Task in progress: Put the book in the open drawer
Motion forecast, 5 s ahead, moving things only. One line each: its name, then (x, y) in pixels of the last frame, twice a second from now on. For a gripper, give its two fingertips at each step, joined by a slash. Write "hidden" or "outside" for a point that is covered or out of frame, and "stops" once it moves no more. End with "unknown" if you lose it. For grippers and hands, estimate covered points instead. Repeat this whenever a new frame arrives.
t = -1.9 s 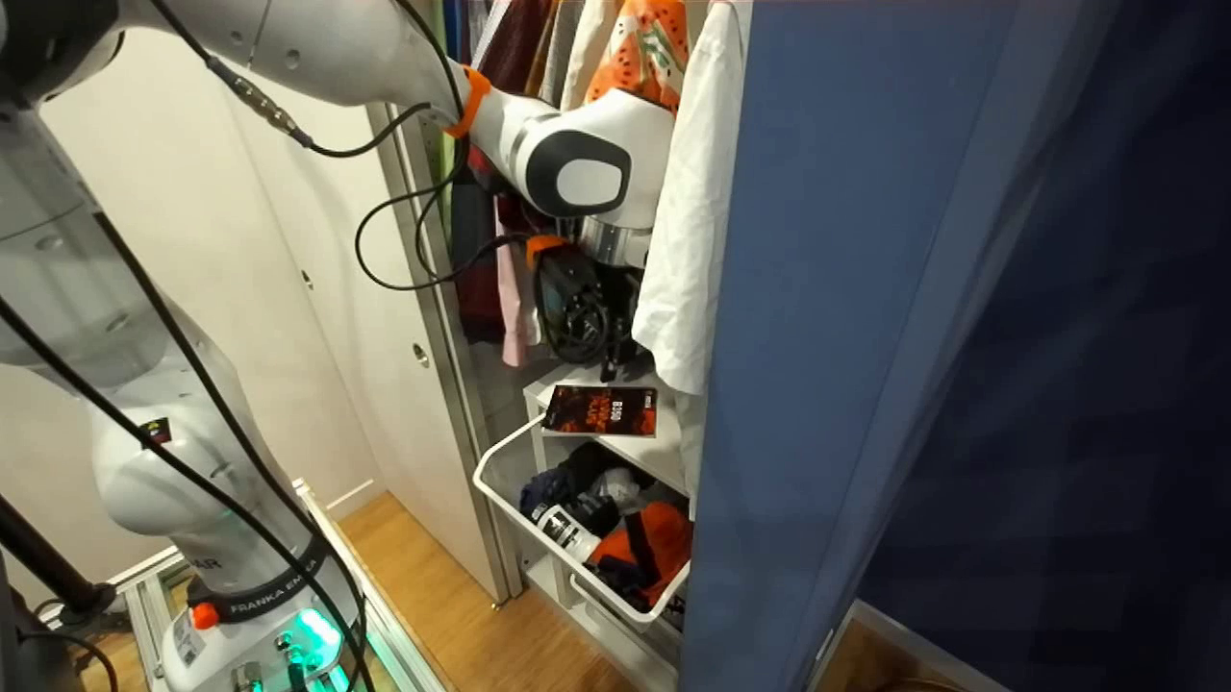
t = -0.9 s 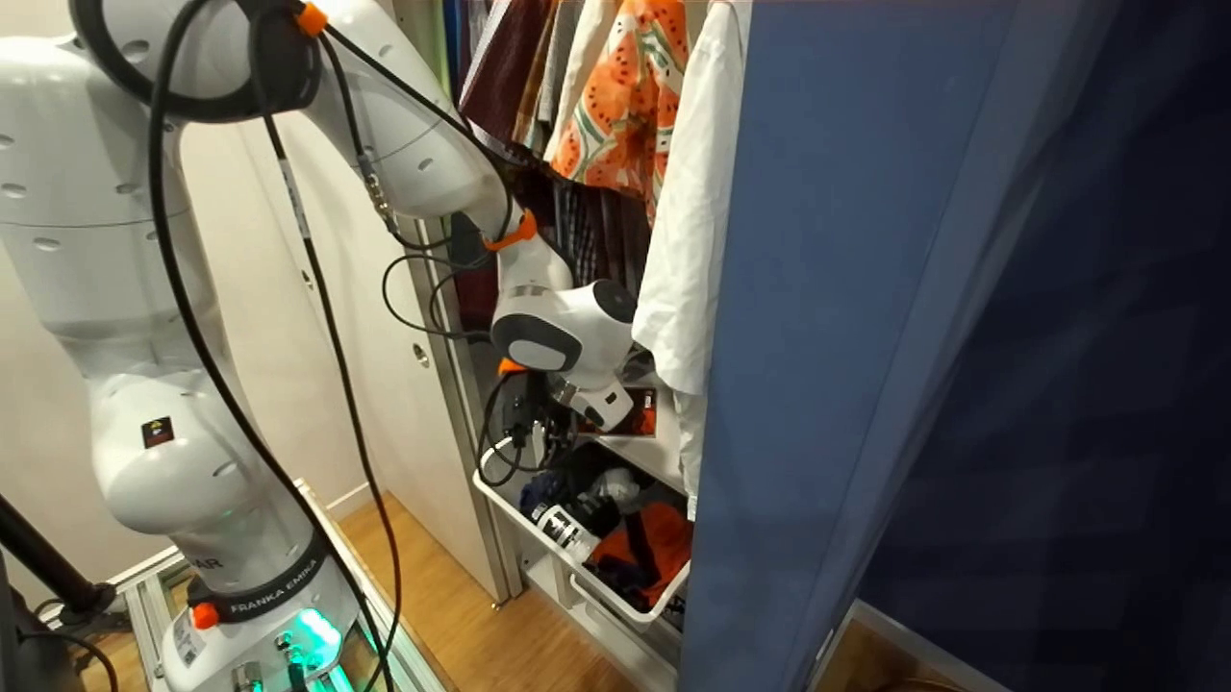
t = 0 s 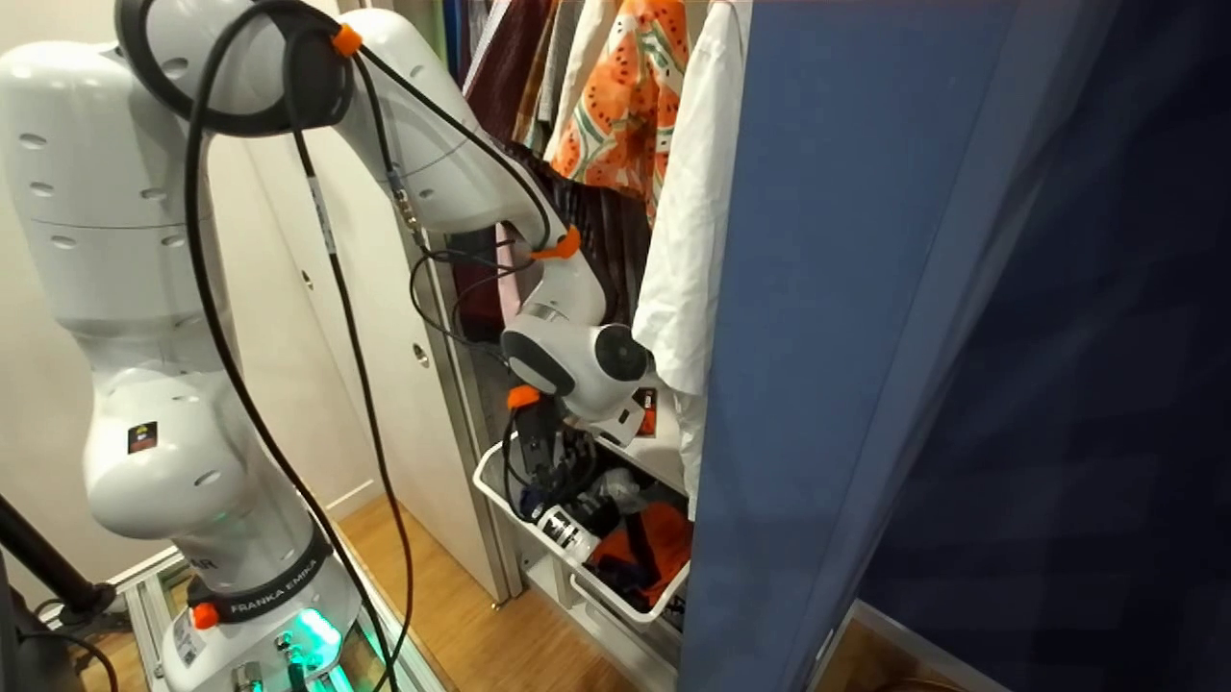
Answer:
gripper: (564, 459)/(552, 412) (563, 458)/(555, 411) (565, 454)/(558, 407) (562, 447)/(556, 400) (547, 437)/(545, 390) (549, 443)/(549, 395) (558, 435)/(559, 394) (535, 432)/(538, 396) (539, 433)/(542, 397) (544, 450)/(551, 412) (536, 436)/(541, 393)

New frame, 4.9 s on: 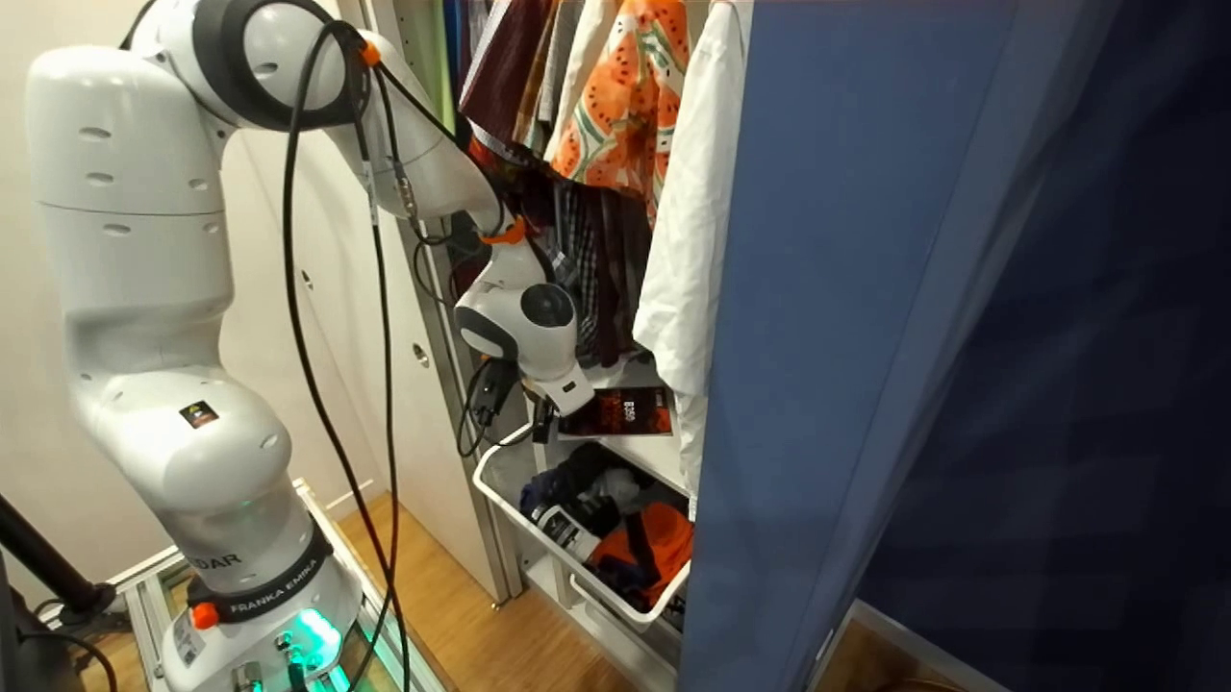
black and red book: (615, 411) (615, 411) (615, 411) (615, 411) (615, 411) (615, 411) (618, 413) (613, 416) (607, 426) (603, 438) (598, 450)
gripper: (543, 438)/(549, 398) (543, 476)/(554, 431) (557, 477)/(572, 434) (567, 474)/(571, 427) (571, 460)/(576, 412) (571, 457)/(575, 415) (578, 441)/(580, 424) (575, 432)/(576, 429) (557, 428)/(558, 424) (585, 418)/(585, 414) (544, 440)/(545, 436)

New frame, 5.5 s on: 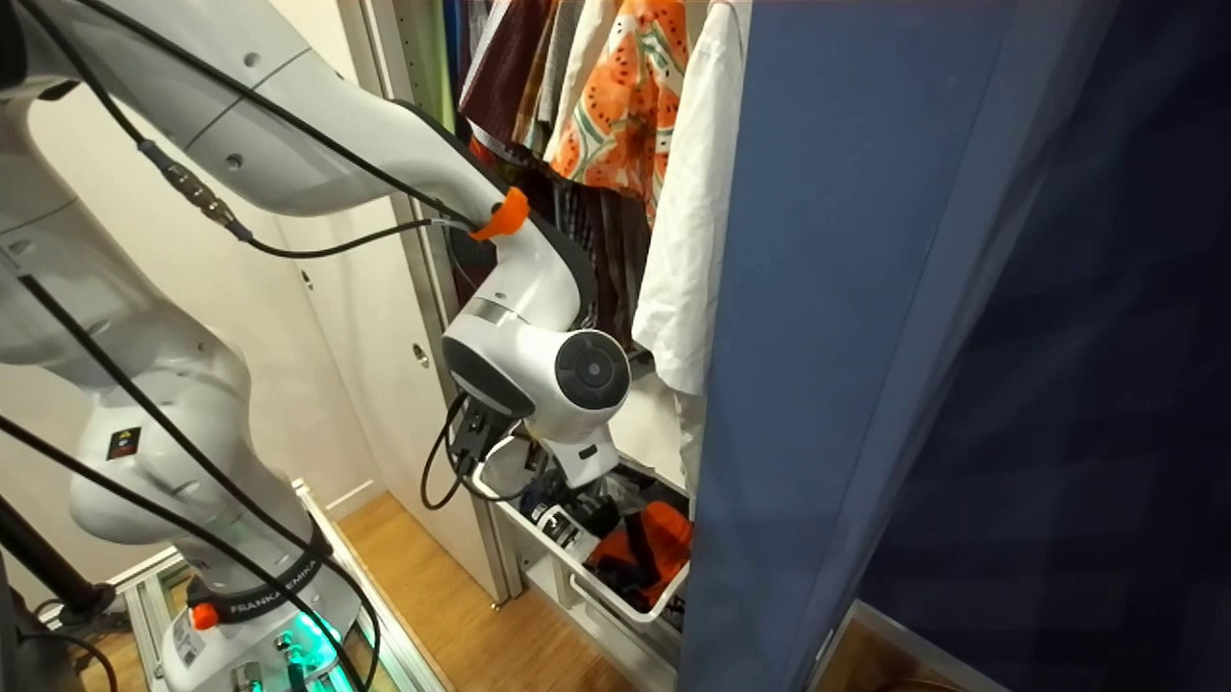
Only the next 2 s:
black and red book: (594, 461) (591, 472) (594, 478) (594, 493) (592, 511)
gripper: (539, 440)/(540, 436) (535, 452)/(538, 448) (554, 445)/(556, 442) (559, 463)/(571, 443) (568, 492)/(585, 444)

